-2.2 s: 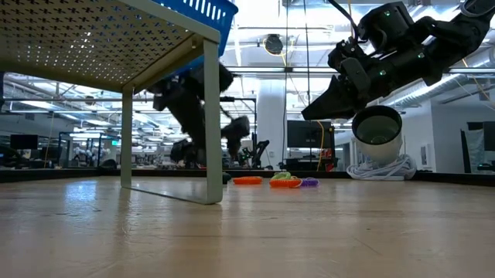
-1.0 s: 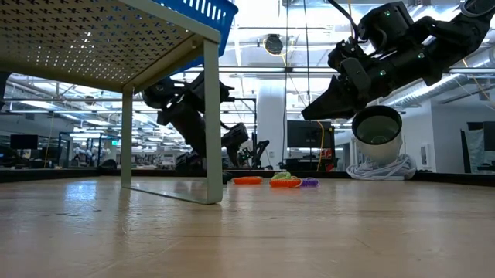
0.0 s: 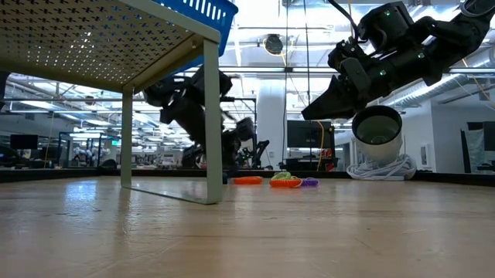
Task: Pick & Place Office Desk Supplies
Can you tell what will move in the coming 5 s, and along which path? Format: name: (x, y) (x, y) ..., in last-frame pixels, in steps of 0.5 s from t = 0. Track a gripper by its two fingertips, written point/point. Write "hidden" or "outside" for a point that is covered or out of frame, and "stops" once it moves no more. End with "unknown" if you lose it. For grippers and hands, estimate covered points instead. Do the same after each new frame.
blue plastic basket: (151, 27) (151, 27) (151, 27) (161, 28) (208, 42) (248, 91) (288, 139) (312, 168) stops
robot's left gripper: (242, 159)/(243, 159) (274, 96)/(276, 93) (255, 70)/(257, 68) (224, 157)/(238, 152) (211, 185)/(231, 184) (215, 186)/(227, 186) (236, 140)/(237, 139) outside outside outside outside

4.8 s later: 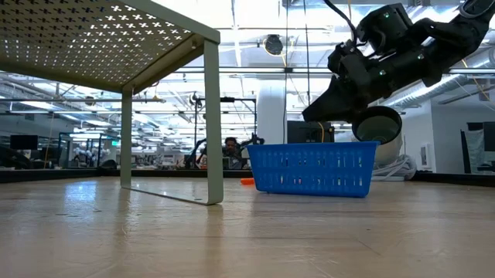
blue plastic basket: (312, 168) (312, 168) (325, 166) (309, 122) (278, 64) (259, 49) (259, 63) (254, 53) (170, 2) (164, 14) (153, 15)
robot's left gripper: outside outside outside outside outside (228, 25)/outside (229, 58)/(241, 38) (230, 42)/(231, 41) (186, 7)/(186, 5) (167, 49)/(168, 48) (154, 59)/(154, 57)
robot's right gripper: (305, 112)/(306, 116) (334, 139)/(331, 143) (347, 158)/(345, 158) (336, 134)/(336, 134) (306, 53)/(306, 53) (290, 58)/(290, 58) (291, 60)/(291, 61) (293, 57)/(293, 60) (312, 24)/(310, 35) (313, 34)/(310, 44) (313, 35)/(310, 45)

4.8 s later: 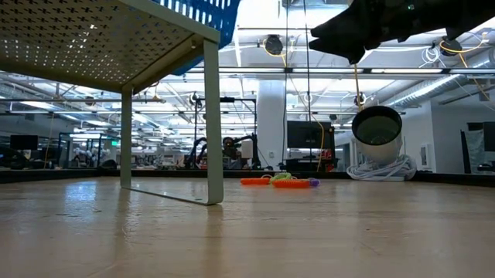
blue plastic basket: (161, 22) (141, 6) (139, 11) (150, 14) (160, 17) (164, 19) stops
black marker: hidden hidden hidden hidden hidden hidden (298, 176) (288, 145) (268, 74) (259, 37) (259, 36)
robot's left gripper: (162, 55)/(162, 54) (140, 59)/(141, 57) (133, 59)/(136, 50) (145, 45)/(150, 17) (159, 16)/outside (166, 28)/(174, 8) (175, 48)/(186, 34) (184, 54)/(196, 44) (230, 44)/(240, 37) (254, 33)/(263, 23) (254, 33)/(262, 23)
robot's right gripper: (313, 34)/(310, 44) (313, 35)/(311, 45) (313, 36)/(311, 46) (313, 37)/(311, 47) (302, 95)/(305, 98) (303, 155)/(307, 155) (295, 175)/(298, 174) (289, 145)/(289, 145) (273, 74)/(273, 74) (266, 50)/(266, 50) (265, 46)/(265, 46)

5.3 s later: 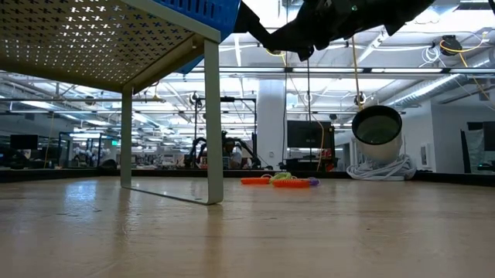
orange coil keychain: (292, 184) (292, 184) (292, 184) (292, 184) (292, 184) (291, 184) (291, 184) (290, 184) (286, 151) (276, 68) (275, 41)
black marker: (260, 35) (261, 8) hidden hidden hidden hidden hidden hidden hidden hidden hidden
robot's left gripper: (256, 31)/(260, 26) (253, 1)/(253, 0) outside outside outside outside (150, 17)/(154, 2) (166, 52)/(175, 40) (183, 32)/(191, 18) (205, 7)/outside (257, 16)/(265, 10)
robot's right gripper: (265, 44)/(265, 44) (274, 42)/(272, 46) (294, 44)/(289, 54) (295, 53)/(290, 61) (296, 56)/(292, 64) (313, 111)/(311, 112) (301, 160)/(298, 157) (303, 195)/(301, 192) (292, 173)/(292, 173) (281, 64)/(281, 64) (282, 20)/(282, 20)

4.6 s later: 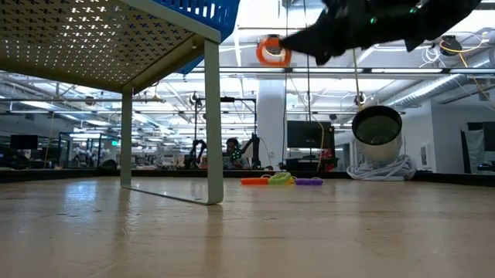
orange coil keychain: (274, 52) (275, 38) (277, 25) (278, 12) (230, 8) (181, 5) hidden hidden hidden hidden hidden
robot's left gripper: (213, 7)/outside (263, 20)/(271, 15) (266, 29)/(274, 25) (273, 7)/(274, 5) outside (188, 8)/outside (183, 1)/outside outside outside outside outside
robot's right gripper: (281, 44)/(281, 45) (282, 20)/(282, 20) (285, 5)/(284, 5) (285, 8)/(284, 10) (288, 13)/(284, 19) (288, 15)/(284, 21) (284, 24)/(281, 30) (253, 32)/(249, 39) (228, 23)/(225, 31) (224, 18)/(221, 25) (224, 29)/(221, 34)

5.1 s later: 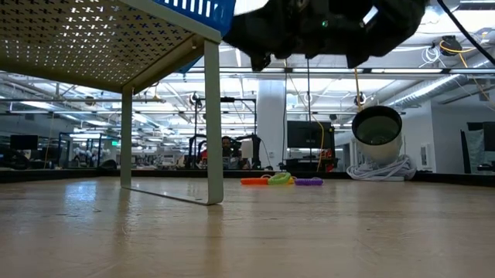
blue plastic basket: (159, 18) (145, 15) stops
purple coil keychain: (309, 181) (309, 181) (311, 181) (312, 181) (318, 182) (295, 127) (291, 22) (259, 2) (256, 2) (254, 2) hidden
robot's right gripper: (221, 33)/(218, 38) (207, 39)/(206, 44) (271, 140)/(271, 140) (316, 183)/(316, 179) (328, 190)/(328, 190) (295, 113)/(295, 114) outside outside outside outside/(270, 11) (286, 16)/(277, 34)

